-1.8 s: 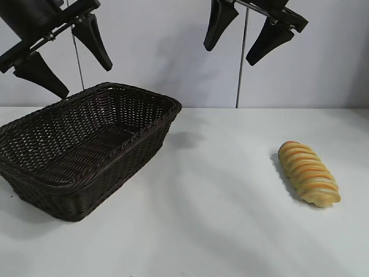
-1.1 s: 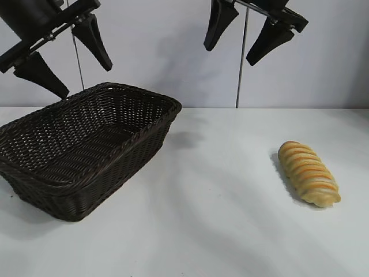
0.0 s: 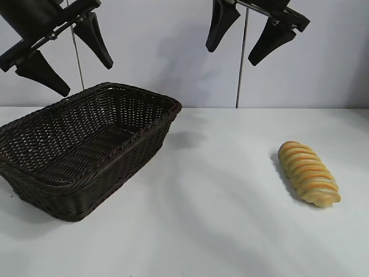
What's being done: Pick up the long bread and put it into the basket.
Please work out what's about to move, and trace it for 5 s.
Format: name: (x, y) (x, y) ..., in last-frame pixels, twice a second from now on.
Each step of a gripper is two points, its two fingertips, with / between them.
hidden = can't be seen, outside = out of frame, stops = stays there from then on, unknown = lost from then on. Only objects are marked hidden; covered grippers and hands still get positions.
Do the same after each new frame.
dark wicker basket: (85, 149) (85, 149) (85, 149) (85, 149) (85, 149) (85, 149) (85, 149) (85, 149) (85, 149) (87, 149) (95, 149)
left gripper: (67, 95)/(110, 68) (39, 71)/(87, 44) (12, 47)/(57, 20) (0, 63)/(19, 35) (0, 117)/(11, 87) (0, 147)/(23, 114) (0, 164)/(34, 128) (0, 181)/(44, 141) (2, 202)/(52, 161) (12, 199)/(39, 172) (21, 190)/(32, 173)

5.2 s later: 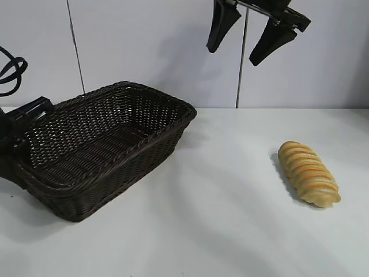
dark wicker basket: (100, 148) (95, 131) (109, 137) (123, 143) (135, 140) (134, 162) (136, 165) stops
left gripper: (24, 188)/(31, 172) (14, 154)/(22, 141) (27, 149)/(36, 139) (40, 144)/(50, 137) (56, 139)/(67, 134) (60, 159)/(70, 154) (61, 164)/(74, 158) (50, 157)/(81, 151) (31, 132)/(77, 121) (31, 91)/(71, 69) (59, 69)/(97, 39)

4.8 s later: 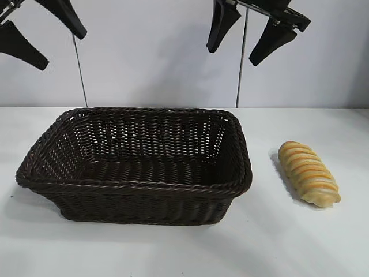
long striped bread: (308, 174) (308, 174) (308, 174) (308, 174) (308, 174) (308, 174) (308, 174) (308, 174) (308, 174) (308, 174) (311, 149)
left gripper: (45, 68)/(84, 38) (80, 70)/(118, 40) (75, 84)/(114, 58) (70, 94)/(110, 73) stops
right gripper: (211, 52)/(253, 65) (211, 52)/(253, 65) (211, 52)/(253, 65) (212, 53)/(254, 65) (223, 56)/(266, 65) (269, 68)/(314, 69) (277, 97)/(324, 97) (285, 126)/(334, 126) (288, 150)/(338, 150) (284, 166)/(333, 166) (289, 145)/(331, 143)

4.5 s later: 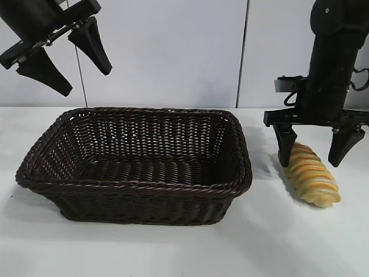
long striped bread: (308, 174) (311, 148) (313, 122) (316, 96) (294, 87) (238, 97) (186, 100) (174, 139) (160, 167) stops
right gripper: (284, 166)/(333, 166) (289, 144)/(331, 142) (294, 122)/(328, 118) (300, 100)/(326, 93) (278, 91)/(304, 84) (220, 101)/(246, 94) (170, 108)/(194, 99) (161, 138)/(183, 130) (153, 129)/(194, 121) (175, 73)/(216, 75) (195, 60)/(235, 67)

